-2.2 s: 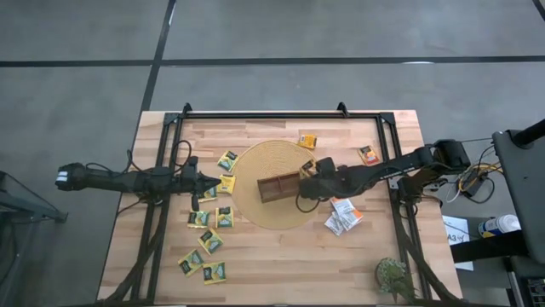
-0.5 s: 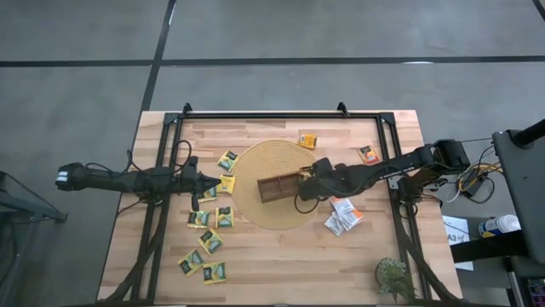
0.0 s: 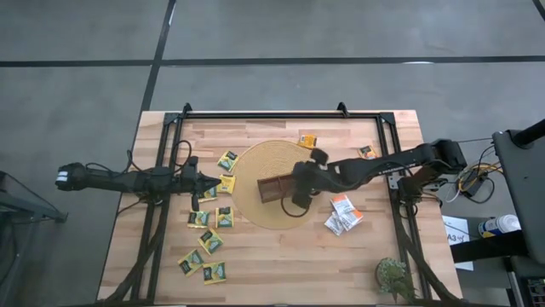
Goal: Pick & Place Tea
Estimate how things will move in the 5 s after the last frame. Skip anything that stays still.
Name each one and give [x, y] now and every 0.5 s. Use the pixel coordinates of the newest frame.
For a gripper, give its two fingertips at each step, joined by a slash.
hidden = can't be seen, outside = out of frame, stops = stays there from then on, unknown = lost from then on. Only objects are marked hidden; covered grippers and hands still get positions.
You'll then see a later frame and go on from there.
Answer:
robot's right gripper: [293, 178]/[296, 172] [291, 181]/[290, 174] [295, 184]/[292, 178] [301, 182]/[297, 176] [300, 181]/[297, 176] [303, 181]/[301, 176] [308, 178]/[308, 178] [308, 177]/[308, 177] [307, 173]/[307, 173] [309, 178]/[309, 176] [313, 183]/[312, 175]

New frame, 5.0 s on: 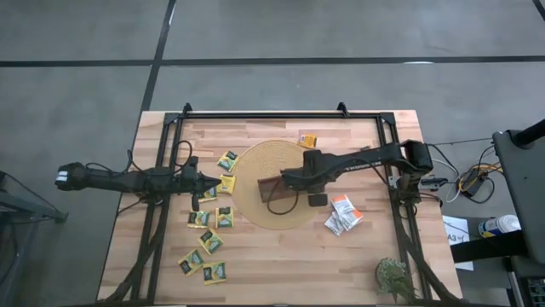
robot's right gripper: [313, 183]/[312, 175] [316, 181]/[316, 181] [316, 172]/[316, 172] [316, 173]/[316, 172] [320, 170]/[321, 163] [334, 162]/[340, 155] [359, 167]/[370, 160] [360, 163]/[372, 158] [361, 163]/[373, 160] [362, 159]/[367, 157] [353, 164]/[354, 164]

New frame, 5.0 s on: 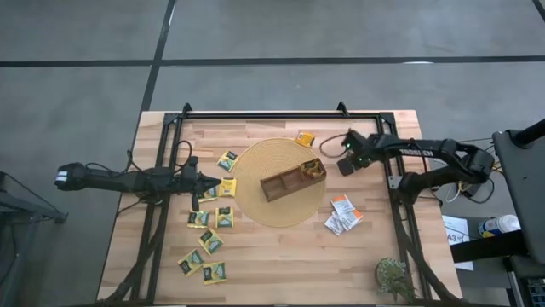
robot's right gripper: [353, 164]/[354, 164] [333, 170]/[334, 170] [322, 178]/[322, 178] [317, 174]/[318, 174] [312, 169]/[312, 169] [311, 169]/[313, 168] [308, 171]/[315, 169] [306, 171]/[314, 167] [309, 158]/[318, 153] [308, 156]/[317, 152] [312, 162]/[320, 157]

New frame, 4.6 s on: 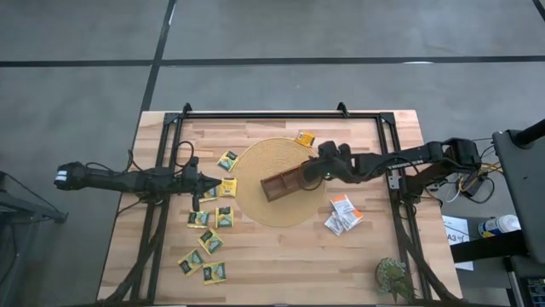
robot's right gripper: [309, 157]/[318, 153] [313, 158]/[321, 154] [311, 162]/[318, 158] [310, 154]/[319, 150] [309, 158]/[317, 154] [309, 149]/[318, 145] [311, 155]/[319, 151] [312, 166]/[320, 161] [311, 156]/[318, 152] [311, 146]/[318, 142] [305, 135]/[312, 130]

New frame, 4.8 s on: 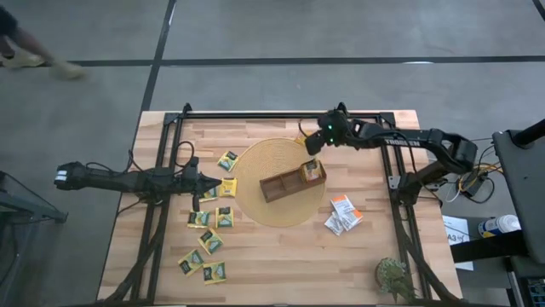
robot's right gripper: [309, 137]/[316, 133] [301, 137]/[307, 131] [301, 141]/[306, 136] [304, 146]/[309, 141] [305, 141]/[306, 140] [304, 139]/[304, 139] [304, 138]/[304, 138] [302, 140]/[307, 134] [303, 147]/[310, 139] [304, 144]/[308, 139] [302, 147]/[303, 146]

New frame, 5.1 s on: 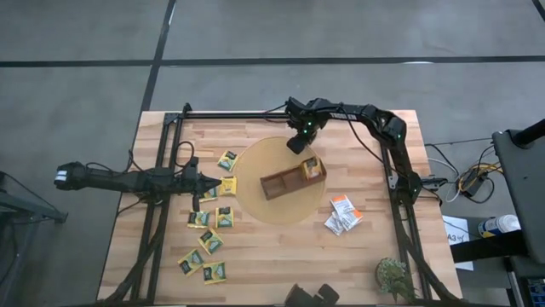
wooden compartment box: [294, 178] [292, 182] [290, 186] stops
orange tea packet: [312, 168] [310, 172] [309, 176] stops
robot's right gripper: [301, 149]/[301, 148] [299, 151]/[299, 151] [300, 152]/[302, 150] [303, 152]/[308, 144] [305, 154]/[309, 148] [307, 150]/[307, 150] [307, 141]/[307, 141] [304, 155]/[306, 149] [307, 158]/[307, 147] [306, 158]/[307, 148] [307, 153]/[307, 152]

